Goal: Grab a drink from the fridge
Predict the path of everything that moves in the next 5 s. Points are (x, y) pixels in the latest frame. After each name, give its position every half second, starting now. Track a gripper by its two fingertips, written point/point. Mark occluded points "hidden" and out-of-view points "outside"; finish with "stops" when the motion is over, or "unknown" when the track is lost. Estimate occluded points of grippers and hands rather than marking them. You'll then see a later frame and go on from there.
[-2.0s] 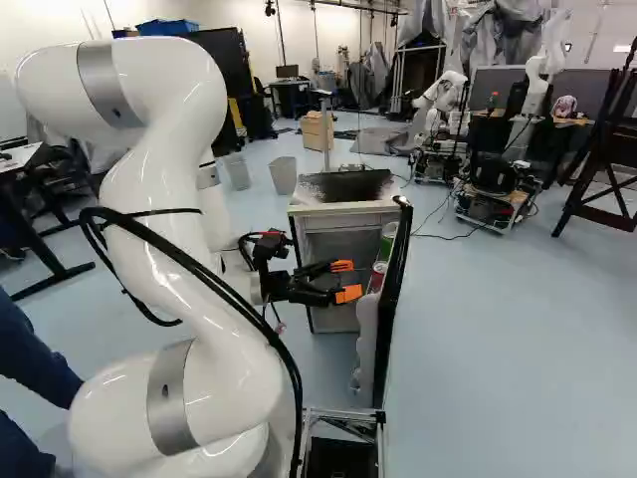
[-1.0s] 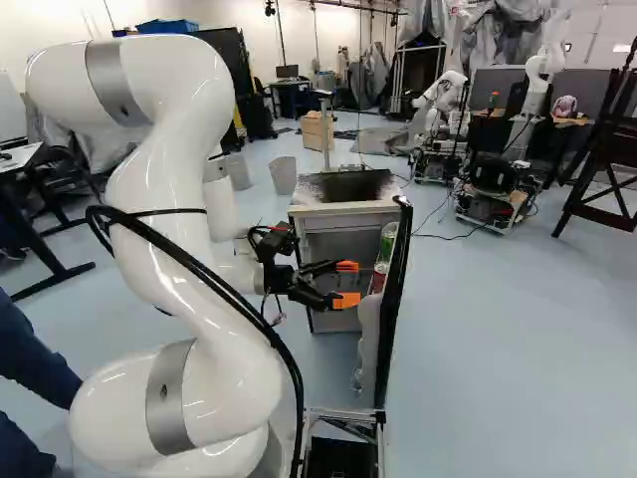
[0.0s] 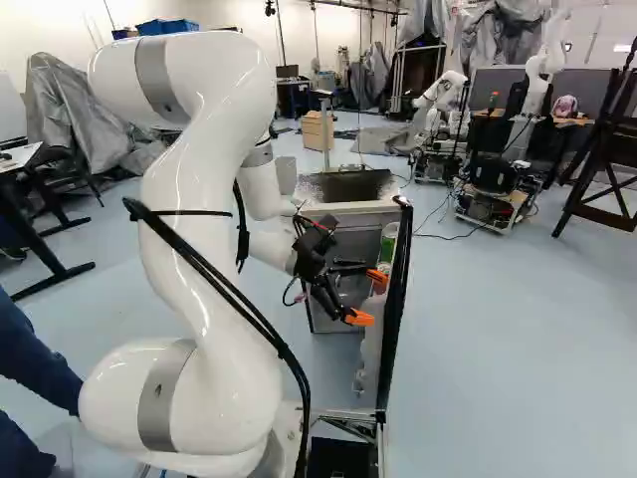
mini fridge door: (384, 311) (398, 315) (410, 318) (418, 319) (425, 319) (433, 318) stops
red soda can: (381, 279) (393, 281) (403, 284) (410, 285) (417, 285) (423, 286) stops
black gripper with orange fingertips: (387, 280)/(374, 321) (403, 280)/(385, 319) (417, 279)/(395, 317) (427, 275)/(404, 313) (439, 272)/(414, 310) (447, 269)/(420, 307) (439, 270)/(417, 309) (421, 257)/(419, 294) (401, 251)/(414, 283) (384, 252)/(406, 276) (380, 261)/(403, 282)

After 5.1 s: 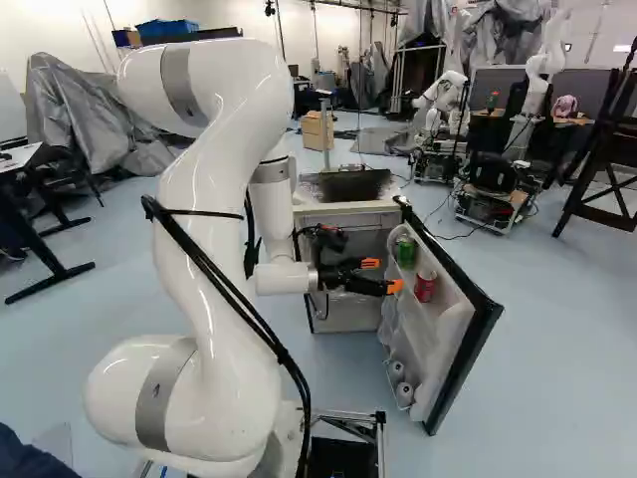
black gripper with orange fingertips: (380, 262)/(403, 284) (384, 272)/(405, 295) (385, 275)/(403, 299) (386, 272)/(402, 303) (387, 269)/(401, 305) (386, 267)/(400, 304) (386, 263)/(400, 301) (386, 259)/(401, 296) (384, 256)/(403, 292) (385, 255)/(405, 290) (393, 258)/(412, 295)

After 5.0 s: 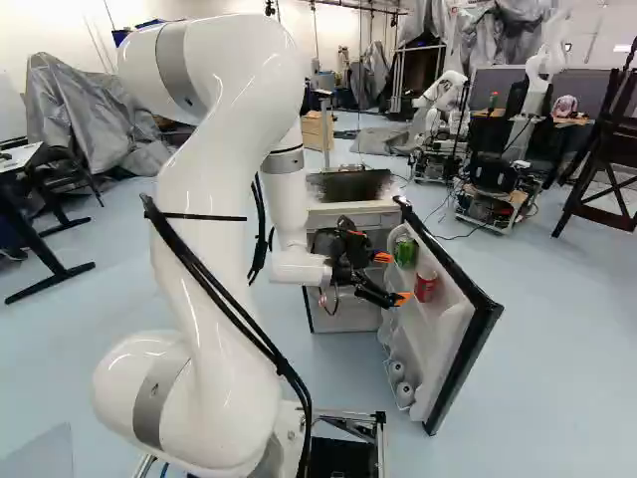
black gripper with orange fingertips: (393, 258)/(412, 295) (404, 261)/(422, 300) (406, 262)/(425, 301) (412, 262)/(429, 301) (417, 262)/(433, 301) (417, 263)/(434, 300) (415, 264)/(436, 298) (416, 263)/(438, 297) stops

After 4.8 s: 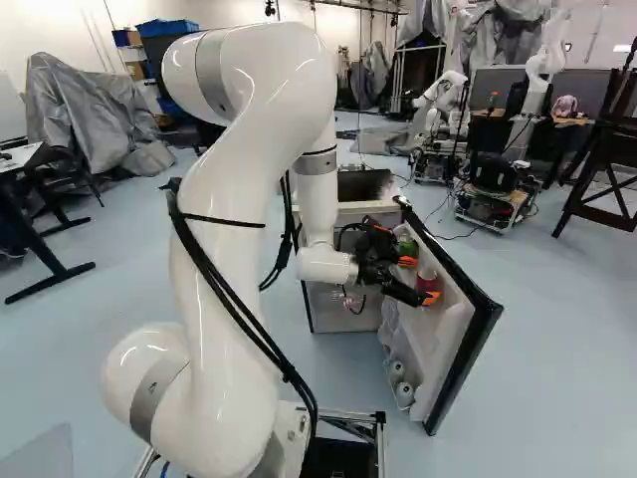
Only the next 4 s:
mini fridge door: (436, 318) (436, 318) (436, 318) (436, 318) (437, 318) (436, 318) (434, 318) (420, 318) (403, 316)
red soda can: (425, 286) (425, 286) (425, 286) (425, 284) (426, 285) (426, 285) (421, 283) (408, 277) (392, 268)
black gripper with orange fingertips: (418, 262)/(440, 294) (416, 262)/(440, 293) (415, 261)/(441, 293) (421, 264)/(441, 288) (426, 266)/(441, 283) (427, 266)/(439, 281) (419, 264)/(432, 278) (405, 259)/(420, 272) (387, 251)/(403, 262)

